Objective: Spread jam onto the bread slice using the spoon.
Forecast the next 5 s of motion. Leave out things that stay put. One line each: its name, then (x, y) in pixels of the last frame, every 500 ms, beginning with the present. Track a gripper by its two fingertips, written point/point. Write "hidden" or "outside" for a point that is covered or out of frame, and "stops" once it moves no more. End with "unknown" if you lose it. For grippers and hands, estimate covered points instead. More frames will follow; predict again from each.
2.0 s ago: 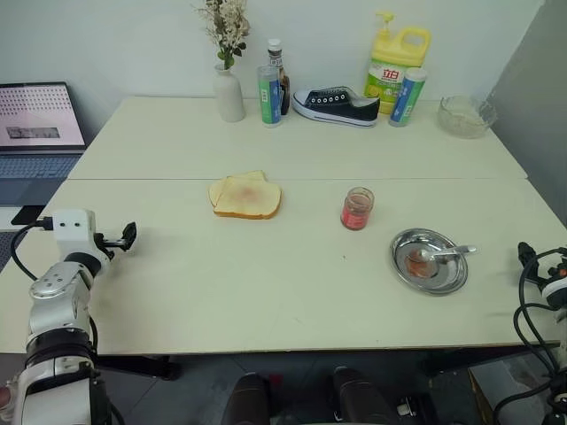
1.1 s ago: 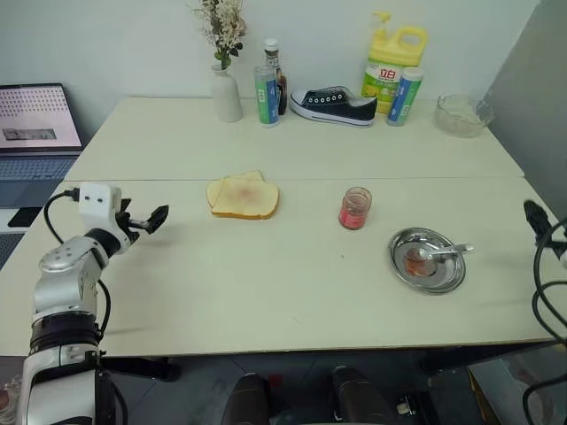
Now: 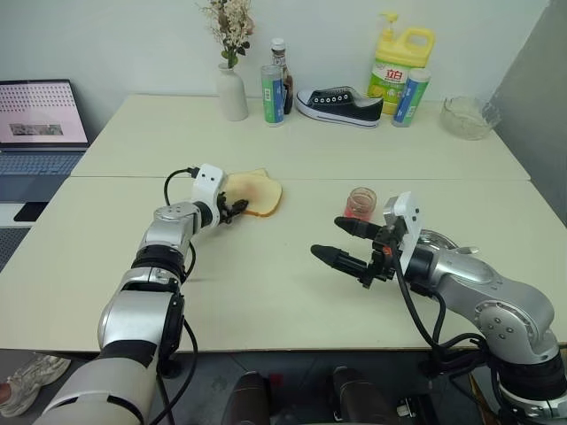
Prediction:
toasted bread slice: (249, 195) (250, 192) (273, 210) (287, 253) (254, 195) (259, 197) (264, 192) (294, 213) (316, 253) (322, 276) (312, 276)
pale bread slice: (240, 189) (241, 188) (267, 207) (277, 240) (246, 194) (245, 197) (242, 200) (241, 201) stops
left gripper: (247, 202)/(239, 202) (245, 197)/(241, 199) (260, 214)/(253, 210) (272, 253)/(260, 240) (242, 198)/(231, 189) (250, 204)/(238, 193) (257, 199)/(250, 195) (280, 220)/(277, 212) (301, 256)/(299, 231) (307, 275)/(305, 237) (322, 275)/(315, 231)
right gripper: (311, 249)/(334, 220) (315, 244)/(338, 217) (365, 263)/(386, 234) (383, 287)/(403, 257) (378, 274)/(399, 245) (378, 273)/(399, 244) (379, 271)/(399, 244) (385, 277)/(406, 250) (392, 296)/(412, 267) (419, 294)/(435, 272) (474, 252)/(472, 246)

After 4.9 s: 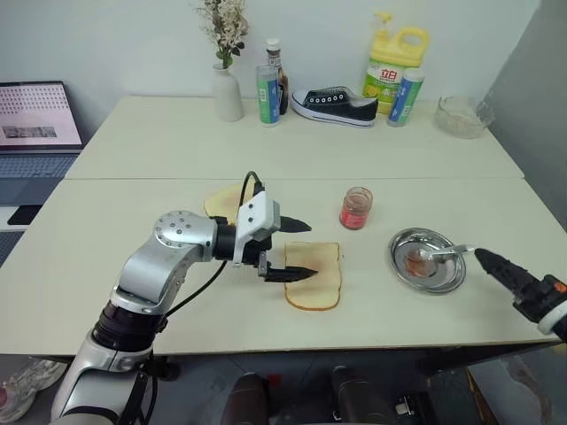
metal spoon: (442, 253) (434, 252) (427, 251) (425, 250) (427, 248) (428, 230) (399, 191) (376, 173) (367, 186) (361, 196) (359, 199)
left gripper: (318, 272)/(312, 229) (339, 287)/(329, 240) (344, 288)/(331, 242) (344, 284)/(331, 238) (341, 282)/(327, 236) (331, 273)/(316, 229) (320, 250)/(303, 210) (315, 236)/(295, 198) stops
right gripper: (477, 254)/(476, 250) (464, 242)/(459, 229) (456, 242)/(449, 226) (454, 241)/(450, 230) (456, 238)/(453, 229) (457, 213)/(453, 204) (422, 170)/(418, 160) (391, 150)/(387, 141) (374, 165)/(370, 157) (363, 177)/(359, 170) (361, 181)/(357, 175)

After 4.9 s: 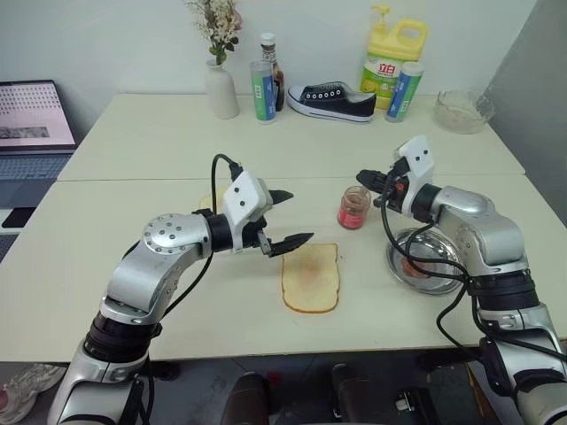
metal spoon: (359, 199) (359, 199) (360, 192) (363, 187) (369, 185) (378, 183) (382, 183) (385, 179) (369, 183) (342, 227) (325, 256)
left gripper: (314, 233)/(294, 195) (314, 233)/(294, 195) (314, 232)/(293, 194) (313, 232)/(293, 194) (312, 231)/(293, 193) (312, 231)/(294, 193) (312, 231)/(294, 192) (310, 232)/(291, 193) (290, 253)/(277, 211) (277, 286)/(268, 242) (275, 303)/(267, 259)
right gripper: (361, 182)/(356, 175) (362, 181)/(358, 174) (371, 173)/(367, 165) (383, 168)/(378, 158) (396, 166)/(391, 157) (405, 163)/(401, 155) (409, 163)/(404, 154) (417, 161)/(412, 152) (404, 162)/(399, 151) (364, 200)/(359, 191) (336, 226)/(331, 219)

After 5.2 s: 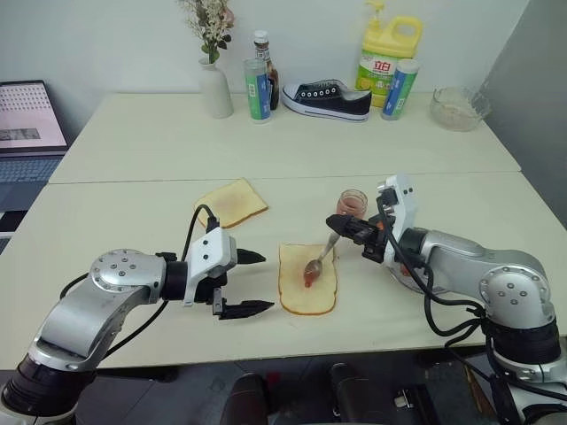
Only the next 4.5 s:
metal spoon: (322, 257) (322, 260) (344, 266) (325, 267) (337, 268) (341, 274) (351, 273) (430, 234) (455, 251) (449, 257)
left gripper: (275, 304)/(267, 259) (278, 296)/(270, 252) (277, 295)/(269, 251) (278, 295)/(270, 251) (278, 295)/(270, 252) (276, 297)/(269, 253) (276, 297)/(270, 251) (336, 287)/(336, 236) (369, 290)/(370, 242) (363, 291)/(363, 243)
right gripper: (331, 228)/(326, 220) (339, 237)/(334, 228) (365, 239)/(361, 231) (347, 242)/(342, 234) (355, 247)/(350, 239) (360, 250)/(355, 242) (371, 246)/(366, 238) (469, 217)/(464, 207) (492, 243)/(487, 232) (490, 253)/(481, 233)

